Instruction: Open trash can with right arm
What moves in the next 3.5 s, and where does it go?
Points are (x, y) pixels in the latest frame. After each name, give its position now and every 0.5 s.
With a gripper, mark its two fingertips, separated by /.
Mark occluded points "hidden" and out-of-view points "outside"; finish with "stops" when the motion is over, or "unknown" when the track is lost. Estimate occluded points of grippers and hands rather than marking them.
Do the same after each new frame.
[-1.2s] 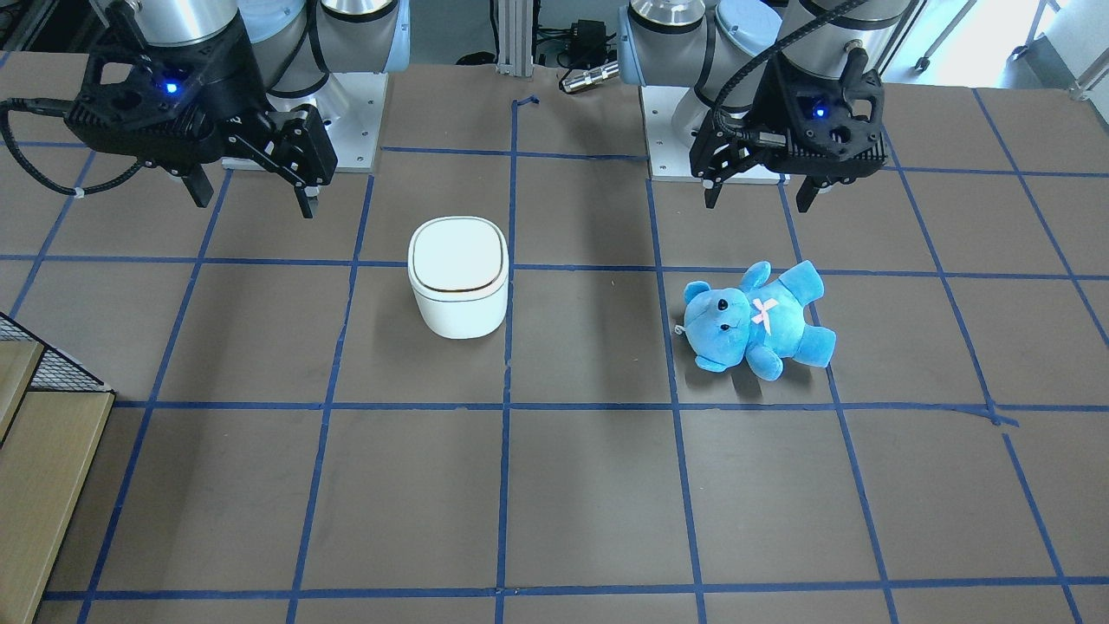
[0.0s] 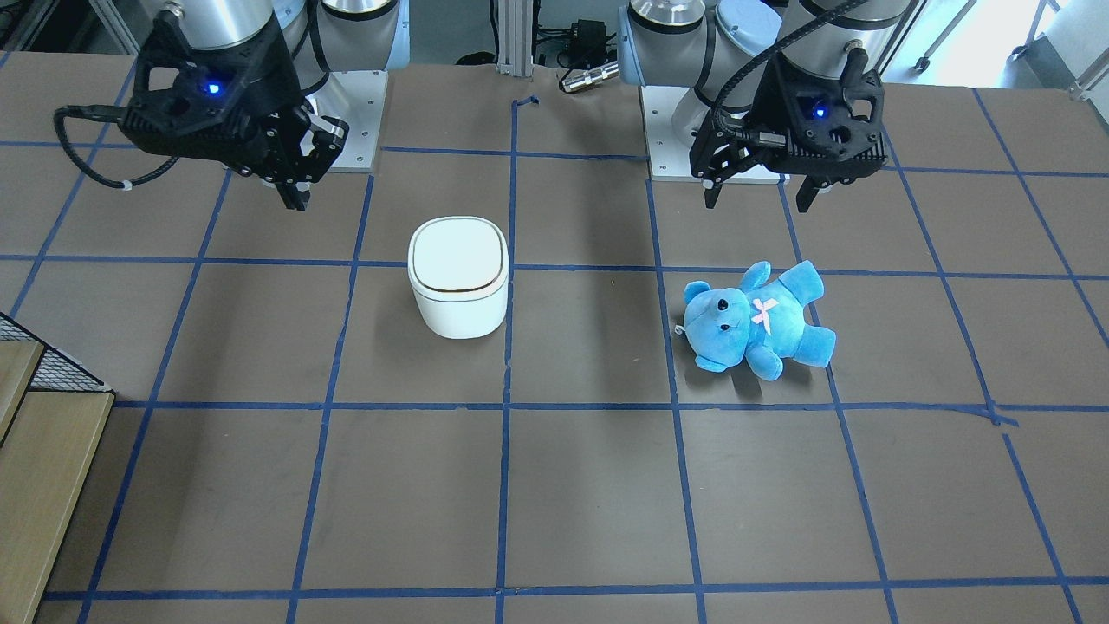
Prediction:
white trash can lid: (459, 253) (459, 253) (459, 254) (462, 250) (472, 237) stops
robot's right gripper: (309, 204)/(293, 202) (404, 214)/(404, 214) (421, 244)/(421, 244) (424, 252)/(424, 252) (423, 245)/(422, 245) (406, 196)/(349, 189) (335, 195)/(244, 183) (337, 195)/(247, 185)

